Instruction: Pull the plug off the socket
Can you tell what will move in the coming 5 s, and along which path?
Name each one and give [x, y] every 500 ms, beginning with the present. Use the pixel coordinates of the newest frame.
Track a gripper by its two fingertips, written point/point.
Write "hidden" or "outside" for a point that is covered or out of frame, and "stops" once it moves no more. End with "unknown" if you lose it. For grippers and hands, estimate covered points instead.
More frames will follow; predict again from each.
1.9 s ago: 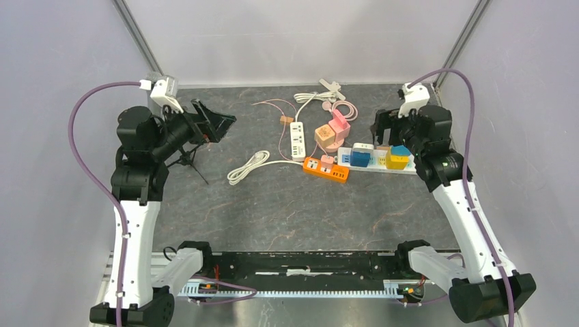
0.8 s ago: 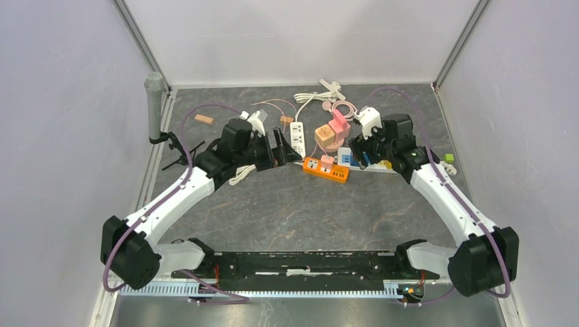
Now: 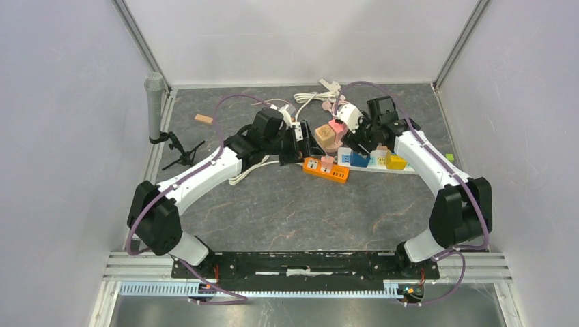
white square plug adapter: hidden hidden [362, 146] [362, 144] [362, 143] [367, 129] [376, 109] [336, 163] [301, 213] [301, 221] [301, 223]
robot's left gripper: [304, 159]/[324, 154] [309, 161]/[329, 156] [332, 165]/[346, 159] [350, 159]/[360, 155] [349, 157]/[356, 154] [350, 156]/[355, 154] [340, 131]/[357, 129] [262, 136]/[291, 136] [238, 143]/[267, 142] [240, 154]/[268, 153] [241, 156]/[269, 155]
robot's right gripper: [355, 151]/[365, 135] [358, 152]/[367, 137] [360, 149]/[362, 145] [360, 146]/[361, 144] [360, 146]/[361, 144] [363, 134]/[364, 132] [377, 109]/[380, 108] [333, 160]/[335, 158] [298, 217]/[299, 214] [296, 224]/[305, 212] [300, 195]/[314, 180]

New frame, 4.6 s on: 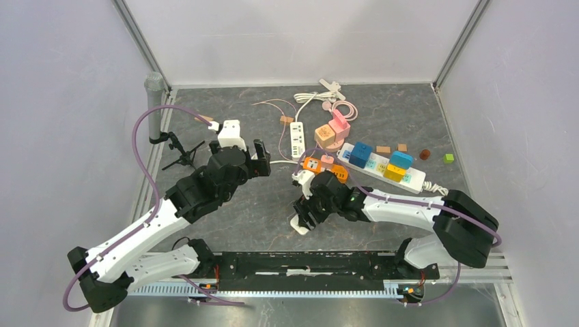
robot's left gripper: [240, 155]/[268, 154] [245, 157]/[273, 156] [266, 165]/[292, 166] [273, 172]/[298, 172] [277, 177]/[301, 176] [285, 179]/[306, 174] [293, 172]/[308, 167] [299, 170]/[308, 166] [300, 171]/[308, 167] [292, 165]/[309, 161] [251, 148]/[275, 140]
robot's right gripper: [299, 224]/[310, 210] [309, 173]/[327, 160] [328, 166]/[345, 153] [326, 168]/[334, 158] [322, 162]/[325, 158] [316, 169]/[320, 164] [316, 172]/[322, 167] [317, 171]/[321, 167] [315, 164]/[320, 160] [328, 157]/[333, 153] [328, 158]/[333, 154]

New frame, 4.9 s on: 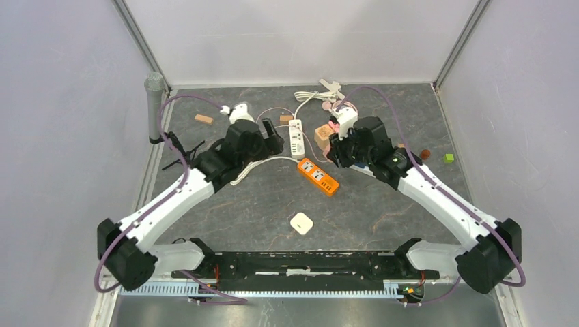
pink charger plug: [331, 151] [344, 193] [354, 221] [356, 220] stops
robot's left gripper: [260, 147]/[282, 140] [241, 153]/[266, 145] [241, 159]/[265, 152] [238, 160]/[263, 153] [238, 160]/[263, 154] [261, 156]/[284, 154] [295, 151]/[316, 149] [310, 152]/[329, 150] [325, 161]/[341, 159] [331, 161]/[347, 160] [332, 165]/[344, 165]
robot's right gripper: [328, 155]/[333, 151] [344, 209]/[349, 207] [347, 222]/[362, 219] [350, 195]/[373, 189] [354, 165]/[380, 158] [357, 152]/[382, 146] [350, 150]/[374, 148] [353, 153]/[370, 155] [352, 158]/[370, 159] stops

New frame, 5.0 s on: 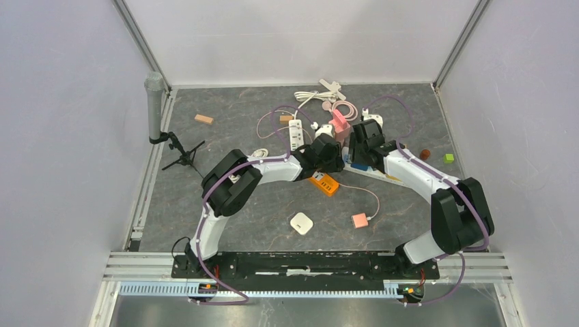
dark blue cube adapter: [361, 159] [362, 162] [362, 164] [361, 164] [365, 154] [368, 145] [374, 133] [373, 134] [368, 141] [368, 136] [368, 134]
robot's left gripper: [332, 165]/[344, 164] [334, 165]/[346, 165] [336, 167]/[345, 167] [337, 168]/[345, 168] [337, 169]/[345, 169] [337, 169]/[344, 169] [333, 168]/[350, 169] [319, 139]/[343, 144] [299, 143]/[324, 147] [292, 143]/[318, 147] [289, 142]/[315, 148]
robot's right gripper: [354, 158]/[370, 158] [353, 162]/[369, 162] [353, 166]/[369, 165] [352, 168]/[368, 166] [352, 168]/[368, 166] [350, 150]/[366, 148] [372, 127]/[389, 128] [367, 130]/[382, 131] [361, 138]/[379, 140] [371, 124]/[395, 124] [398, 139]/[426, 141]

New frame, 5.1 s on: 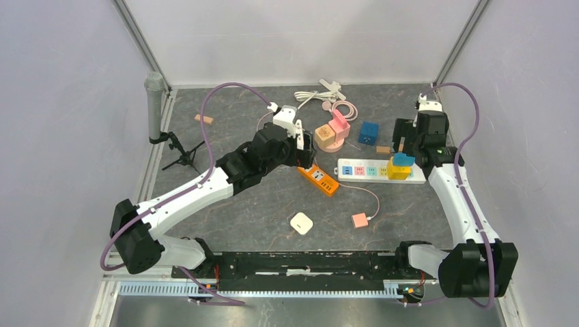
light blue plug adapter: [404, 159] [404, 159] [405, 160] hidden hidden hidden hidden [413, 137] hidden hidden hidden
small wooden cube: [402, 147] hidden hidden [398, 144] [398, 144] [397, 144] [395, 143] [391, 141] stops
robot's left gripper: [290, 144]/[315, 151] [292, 152]/[316, 160] [297, 155]/[321, 163] [332, 151]/[353, 157] [364, 155]/[382, 159] [380, 159]/[393, 162] [376, 167]/[387, 169] [370, 171]/[381, 173] [369, 167]/[383, 172] [350, 143]/[369, 154] [323, 139]/[347, 153]
robot's right gripper: [396, 143]/[423, 146] [396, 150]/[416, 157] [400, 154]/[409, 161] [403, 160]/[405, 161] [402, 161]/[403, 162] [400, 161]/[402, 162] [400, 159]/[402, 161] [406, 140]/[408, 141] [419, 144]/[421, 145] [427, 171]/[429, 173] [444, 198]/[446, 198]

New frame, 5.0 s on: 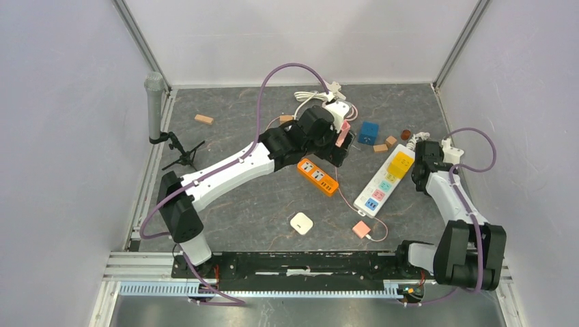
yellow cube adapter: [400, 164] [400, 164] [400, 164] [400, 164] [400, 165] [398, 165] [398, 164] [396, 164] [394, 162] [391, 161] [388, 158]
small wooden cube: [391, 141] [391, 141] [391, 141] [391, 141] [391, 141] [391, 140] [390, 140] [388, 140] [386, 139] [382, 137] [378, 135]
red-brown round piece: [405, 135] [405, 135] [405, 135] [405, 135] [405, 135] hidden hidden hidden [399, 131] [394, 129] hidden
robot's left gripper: [323, 139]/[346, 154] [317, 145]/[340, 160] [329, 157]/[350, 172] [342, 167]/[361, 180] [346, 168]/[365, 180] [352, 174]/[370, 184] [354, 180]/[372, 191] [355, 183]/[370, 194] [359, 186]/[368, 193] stops
robot's right gripper: [444, 198]/[446, 199] [424, 198]/[444, 205] [406, 161]/[432, 171] [393, 160]/[414, 172] [393, 161]/[408, 171] [391, 158]/[406, 167] [391, 155]/[412, 167] [391, 159]/[405, 167] [389, 156]/[402, 165] [385, 155]/[399, 162] [380, 154]/[396, 158]

